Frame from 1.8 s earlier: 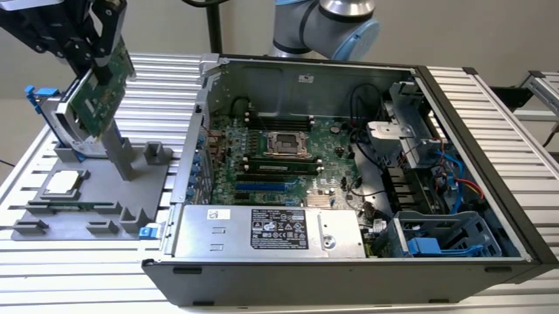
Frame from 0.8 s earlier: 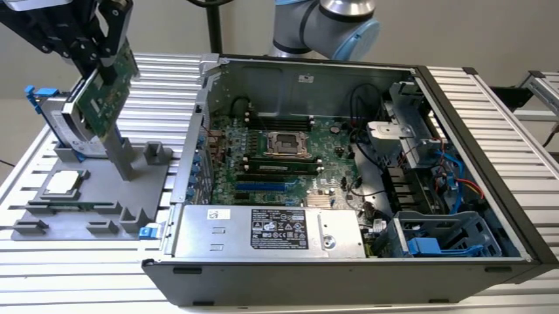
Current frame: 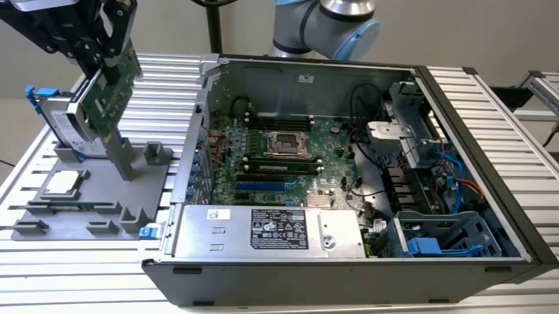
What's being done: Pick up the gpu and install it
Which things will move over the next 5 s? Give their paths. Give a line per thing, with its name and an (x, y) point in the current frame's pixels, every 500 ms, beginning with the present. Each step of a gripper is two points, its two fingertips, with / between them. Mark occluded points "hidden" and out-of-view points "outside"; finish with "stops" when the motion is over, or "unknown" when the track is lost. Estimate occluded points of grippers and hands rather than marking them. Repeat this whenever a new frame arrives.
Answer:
graphics card: (105, 92) (107, 93) (110, 93) (112, 93) (115, 93) (120, 94) (124, 94) (129, 95) (134, 95) (139, 95) (144, 96)
gripper: (108, 82)/(108, 82) (111, 82)/(111, 82) (113, 82)/(113, 82) (116, 82)/(116, 82) (119, 82)/(119, 82) (123, 82)/(123, 82) (128, 82)/(128, 82) (133, 82)/(133, 82) (138, 82)/(138, 82) (143, 83)/(143, 83) (148, 83)/(148, 83)

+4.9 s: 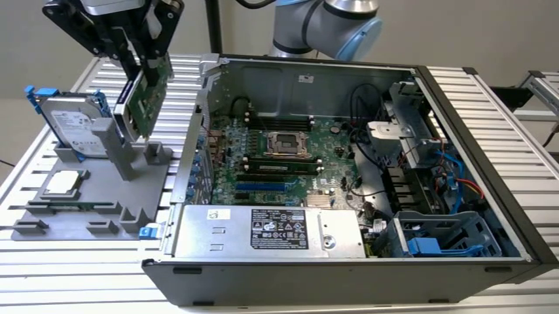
graphics card: (143, 96) (148, 96) (153, 96) (157, 97) (163, 97) (169, 97) (174, 97) (180, 98) (185, 98) (190, 98) (196, 98)
gripper: (147, 83)/(147, 83) (152, 83)/(152, 83) (157, 83)/(157, 83) (161, 83)/(161, 83) (167, 83)/(167, 83) (172, 83)/(172, 83) (178, 84)/(178, 84) (185, 84)/(185, 84) (191, 84)/(191, 84) (196, 84)/(196, 84) (202, 84)/(202, 84)

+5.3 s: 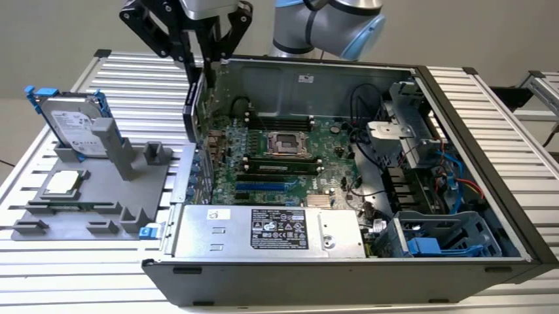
graphics card: (199, 98) (204, 98) (209, 98) (214, 98) (219, 98) (224, 98) (230, 98) (235, 98) (241, 98) (247, 98) (253, 98)
gripper: (205, 84)/(205, 84) (210, 84)/(210, 84) (216, 85)/(216, 85) (221, 85)/(221, 85) (226, 85)/(226, 85) (231, 85)/(231, 85) (236, 85)/(236, 85) (241, 85)/(241, 85) (246, 85)/(246, 85) (251, 86)/(251, 86) (256, 86)/(256, 86)

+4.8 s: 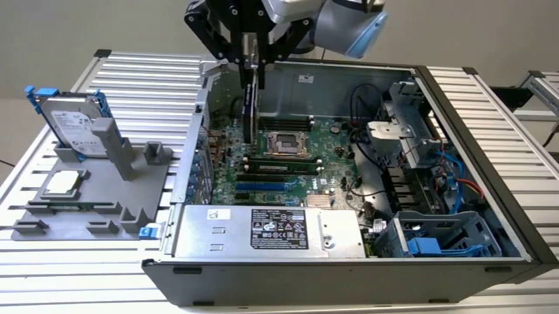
graphics card: (251, 98) (256, 98) (262, 98) (268, 98) (273, 98) (279, 98) (285, 98) (291, 98) (297, 98) (301, 98) (303, 98)
gripper: (254, 86)/(254, 86) (259, 86)/(259, 86) (264, 86)/(264, 86) (269, 86)/(269, 86) (275, 86)/(275, 86) (280, 86)/(280, 86) (285, 87)/(285, 87) (291, 87)/(291, 87) (296, 87)/(296, 87) (302, 87)/(302, 87) (307, 87)/(307, 87)

